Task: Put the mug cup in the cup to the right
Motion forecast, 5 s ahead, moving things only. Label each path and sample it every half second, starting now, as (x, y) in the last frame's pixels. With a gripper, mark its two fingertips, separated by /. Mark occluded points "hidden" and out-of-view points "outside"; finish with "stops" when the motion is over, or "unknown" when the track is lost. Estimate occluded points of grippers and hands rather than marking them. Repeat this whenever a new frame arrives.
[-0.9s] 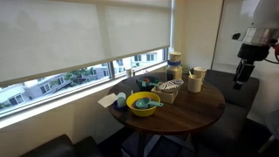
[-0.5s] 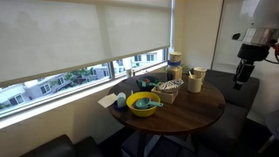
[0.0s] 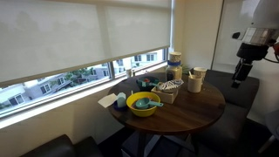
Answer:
white mug: (195, 84) (195, 84) (195, 84) (195, 84) (195, 84) (195, 84) (195, 84) (194, 85) (191, 72) (202, 54) (210, 52)
gripper: (234, 80)/(234, 87) (225, 66)/(222, 72) (223, 65)/(220, 70) (210, 62)/(204, 64) (201, 73)/(196, 76) (197, 78)/(195, 82) (194, 80)/(193, 83) (194, 82)/(194, 83) (190, 70)/(190, 70) (201, 50)/(200, 50) (209, 47)/(209, 47)

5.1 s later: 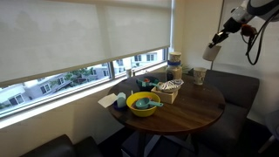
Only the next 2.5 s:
white mug: (211, 52) (208, 60) (203, 59) (201, 61) (200, 63) (200, 65)
gripper: (210, 47)/(210, 47) (207, 55)/(206, 55) (201, 56)/(200, 56) (199, 58)/(199, 58) (198, 60)/(197, 60) (197, 61)/(196, 62)

